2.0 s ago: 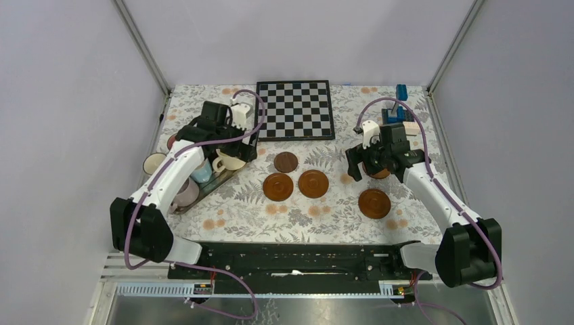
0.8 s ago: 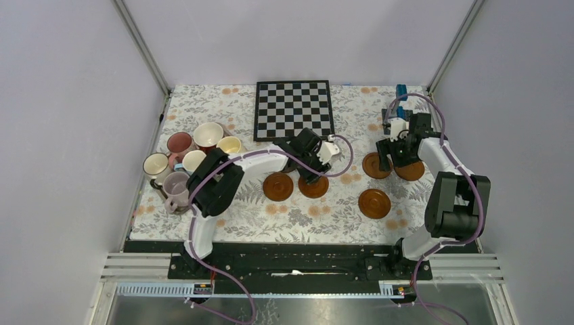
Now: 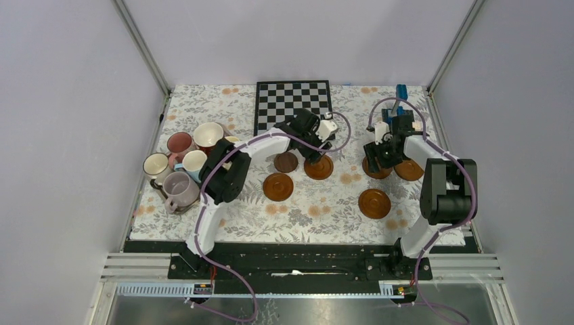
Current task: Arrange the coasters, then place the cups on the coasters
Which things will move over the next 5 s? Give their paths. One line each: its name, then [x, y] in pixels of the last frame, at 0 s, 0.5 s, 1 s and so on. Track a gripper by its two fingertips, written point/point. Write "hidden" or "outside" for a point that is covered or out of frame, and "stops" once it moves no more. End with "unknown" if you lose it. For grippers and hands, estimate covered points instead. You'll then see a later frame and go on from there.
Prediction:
round brown coaster: [377, 165] [377, 165] [371, 165] [364, 164] stops
round brown coaster: [374, 203] [374, 203] [374, 203] [374, 203] [374, 203] [374, 203] [374, 203] [374, 203] [384, 202] [401, 201] [404, 202]
robot's left gripper: [310, 149]/[319, 161] [302, 132]/[314, 146] [287, 142]/[300, 153] [286, 141]/[299, 152] [281, 142]/[297, 155] [278, 144]/[294, 159] [271, 161]/[285, 178] [270, 162]/[284, 179] [269, 168]/[280, 186] [271, 176]/[278, 195] [266, 173]/[273, 190]
robot's right gripper: [369, 172]/[383, 166] [361, 173]/[372, 167] [349, 170]/[359, 164] [347, 167]/[361, 160] [392, 162]/[411, 158] [400, 172]/[416, 169] [377, 192]/[390, 185] [376, 204]/[389, 195] [389, 203]/[400, 196] [407, 203]/[419, 197] [407, 201]/[423, 193]

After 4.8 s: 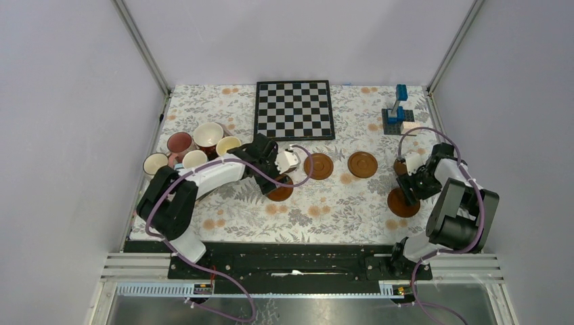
round brown coaster: [278, 187] [279, 188] [283, 191] [295, 198] [320, 207] [343, 206] [359, 202] [366, 201] stops
round brown coaster: [404, 202] [404, 202] [404, 202] [405, 202] [413, 200] stops
robot's left gripper: [267, 173]/[274, 190] [270, 176]/[275, 189] [294, 190]/[296, 198] [305, 197]/[306, 204] [333, 203]/[333, 211] [360, 200]/[361, 208] [372, 194]/[374, 203] [378, 195]/[380, 204] [380, 197]/[382, 207] [373, 180]/[377, 196] [327, 158]/[335, 172]
robot's right gripper: [407, 204]/[422, 197] [408, 196]/[423, 188] [405, 201]/[420, 194] [411, 202]/[425, 197] [420, 199]/[433, 196] [423, 197]/[437, 194] [423, 197]/[437, 194] [423, 197]/[437, 194] [421, 196]/[434, 193] [418, 197]/[431, 194] [415, 196]/[432, 192]

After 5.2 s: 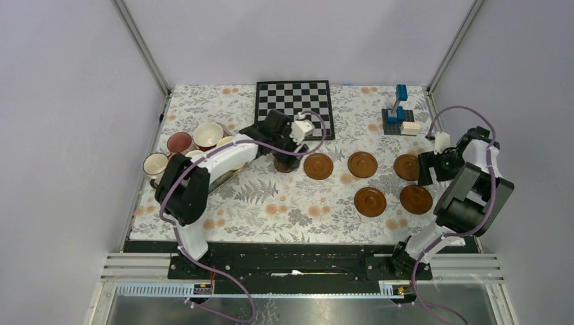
small dark wooden coaster: [285, 162] [285, 162] [285, 162] [282, 170] [291, 189] [307, 203] [317, 200] stops
robot's left gripper: [290, 154]/[300, 166] [275, 150]/[283, 159] [277, 152]/[282, 157] [276, 161]/[278, 163] [284, 182]/[285, 184] [308, 193]/[309, 195] [322, 189]/[322, 191] [325, 190]/[327, 193] [323, 180]/[326, 188] [263, 137]/[278, 153] [198, 152]/[217, 161]
robot's right gripper: [419, 184]/[437, 180] [410, 174]/[429, 168] [399, 167]/[419, 163] [397, 169]/[416, 165] [394, 171]/[413, 167] [393, 169]/[413, 166] [392, 164]/[412, 162] [392, 163]/[412, 162] [392, 163]/[411, 162] [378, 161]/[396, 156] [373, 162]/[391, 158]

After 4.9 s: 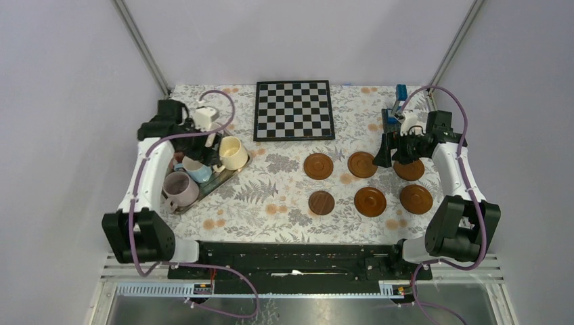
lilac mug: [180, 189] [180, 189] [180, 189] [180, 189] [182, 189] [185, 191] [191, 196] [215, 191] [270, 166] [340, 148] [357, 154]
robot's left gripper: [201, 152]/[219, 161] [161, 187]/[181, 192] [156, 210]/[171, 215] [164, 207]/[174, 212] [172, 206]/[179, 209] [174, 205]/[177, 207] [179, 210]/[182, 212] [200, 201]/[203, 204] [256, 174]/[258, 177] [326, 152]/[328, 155] [343, 158]/[346, 161]
robot's right gripper: [373, 162]/[391, 158] [372, 163]/[390, 159] [372, 163]/[390, 159] [372, 163]/[390, 159] [373, 164]/[391, 160] [373, 165]/[391, 161] [372, 166]/[391, 162] [372, 166]/[390, 163] [373, 162]/[391, 160] [394, 147]/[414, 151] [401, 144]/[421, 151]

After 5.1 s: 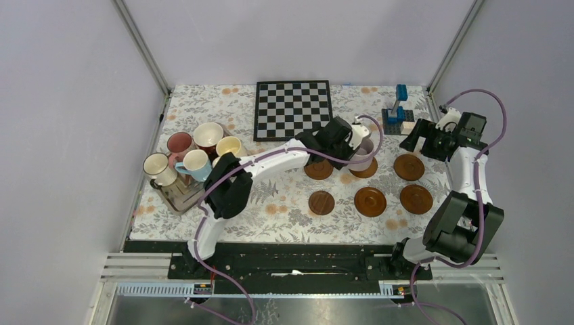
robot's left gripper: [345, 160]/[347, 163] [350, 164]/[353, 167] [353, 163]/[355, 166] [353, 165]/[355, 168] [354, 163]/[361, 170] [353, 149]/[367, 164] [287, 124]/[303, 135] [214, 147]/[231, 157] [210, 151]/[224, 163] [212, 153]/[224, 164] [216, 160]/[225, 169]
robot's right gripper: [401, 145]/[421, 151] [400, 146]/[420, 152] [399, 147]/[420, 153] [399, 147]/[420, 153] [399, 146]/[420, 153] [399, 147]/[419, 153] [389, 148]/[410, 152] stops

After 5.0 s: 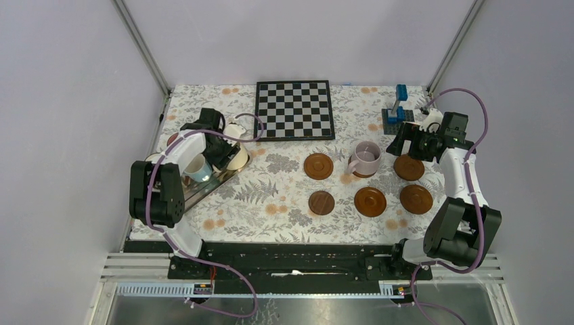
pale yellow mug: [234, 155] [234, 155] [235, 152] [241, 145] [271, 137] [311, 154] [318, 156] stops
light blue mug: [196, 167] [192, 178] [188, 189] [187, 191] [187, 191] hidden hidden hidden hidden hidden [187, 191]
robot's left gripper: [216, 160]/[225, 169] [218, 169]/[223, 172] [221, 168]/[224, 170] [225, 157]/[228, 159] [266, 149]/[269, 152] [298, 163]/[301, 166] [303, 165]/[305, 168] [305, 168]/[307, 171] [304, 168]/[307, 172] [299, 160]/[308, 173] [238, 137]/[252, 149]

